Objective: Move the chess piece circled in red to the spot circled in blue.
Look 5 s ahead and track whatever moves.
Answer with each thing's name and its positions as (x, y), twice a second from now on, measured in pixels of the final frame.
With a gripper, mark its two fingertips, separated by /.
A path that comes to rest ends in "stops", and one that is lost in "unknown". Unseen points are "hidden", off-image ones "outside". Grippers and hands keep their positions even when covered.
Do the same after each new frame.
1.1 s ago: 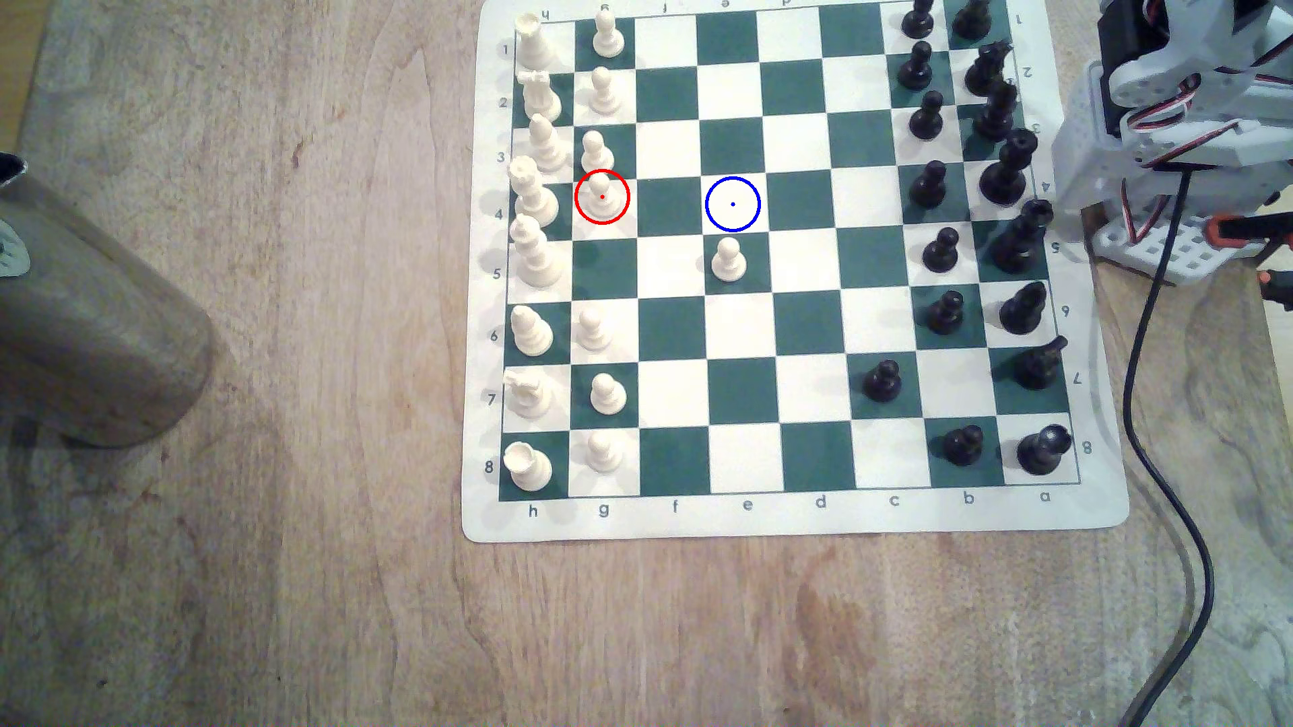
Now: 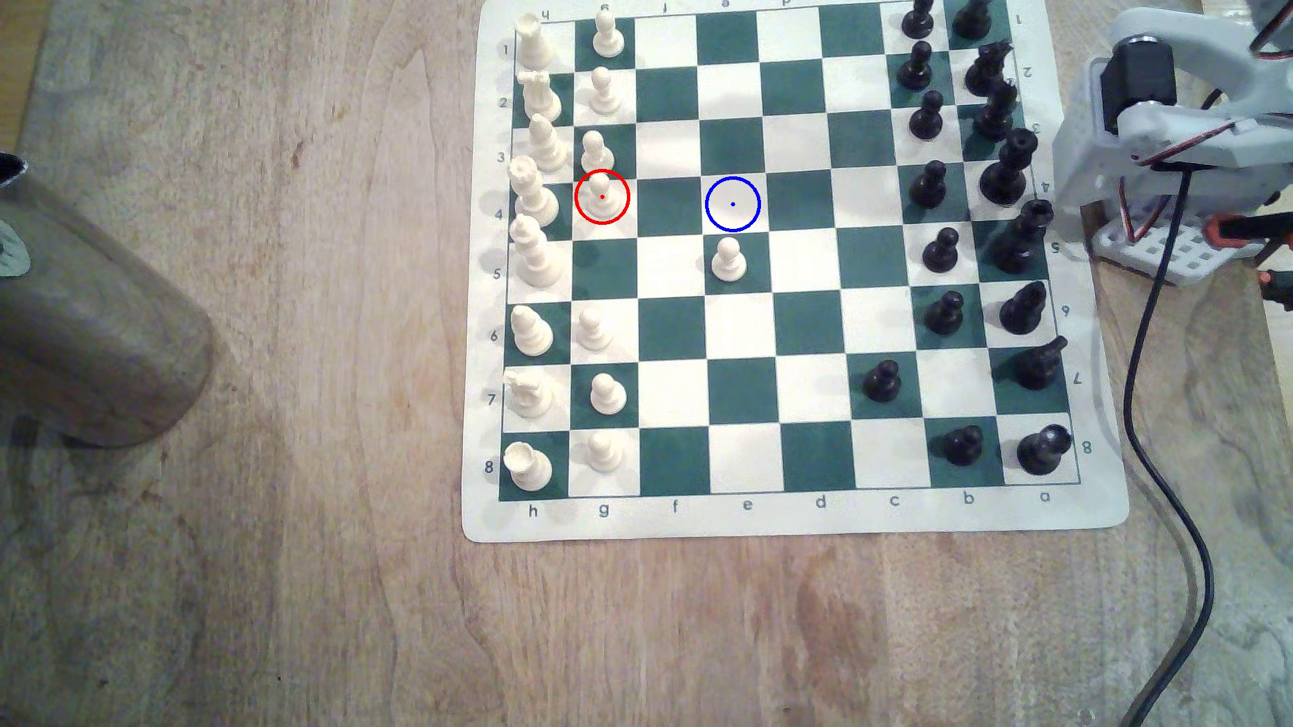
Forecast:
gripper: outside (787, 67)/(782, 23) (724, 161)/(718, 119) (672, 171)/(670, 146) (625, 183)/(624, 153) (612, 186)/(612, 154) (597, 188)/(598, 155) (593, 206)/(594, 176) (584, 205)/(585, 177) (581, 197)/(582, 172) (582, 197)/(583, 187)

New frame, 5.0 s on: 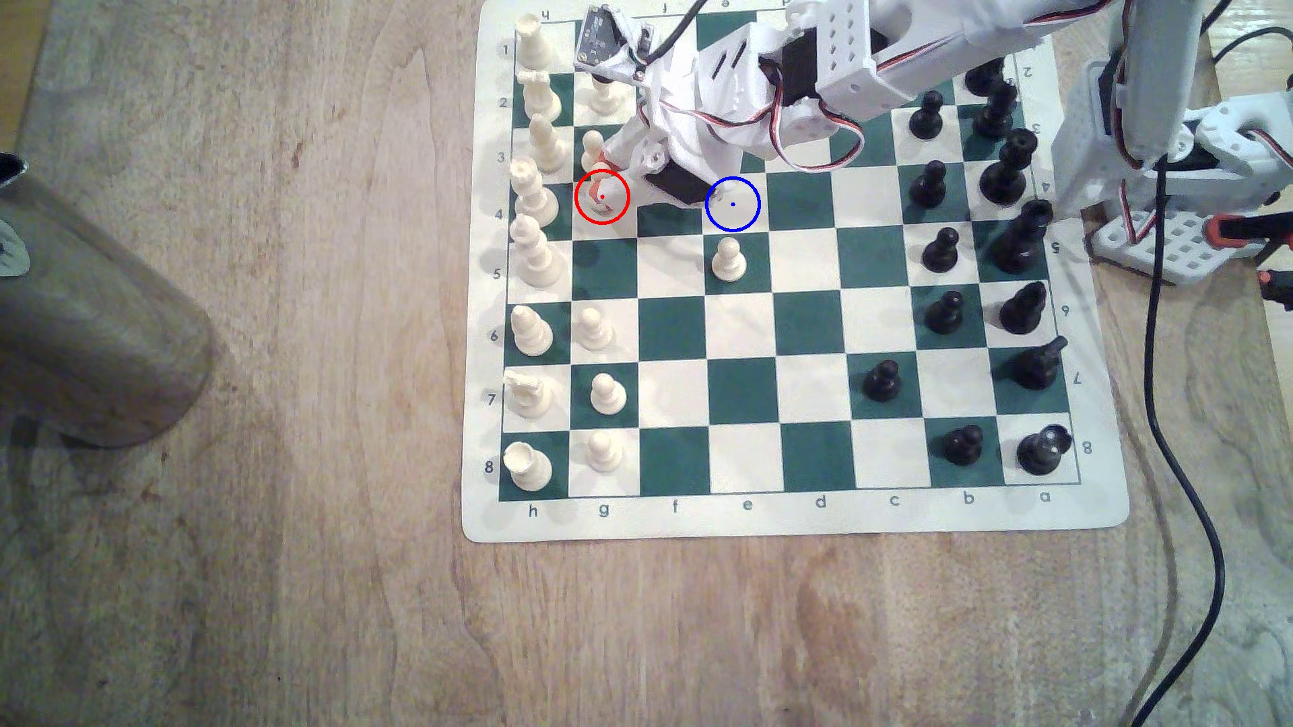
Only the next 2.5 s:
white pawn: (598, 194) (588, 151) (695, 135) (709, 158) (722, 181) (733, 200)
gripper: (582, 197)/(583, 187) (565, 170)/(565, 160) (680, 146)/(680, 136) (721, 200)/(721, 190) stops

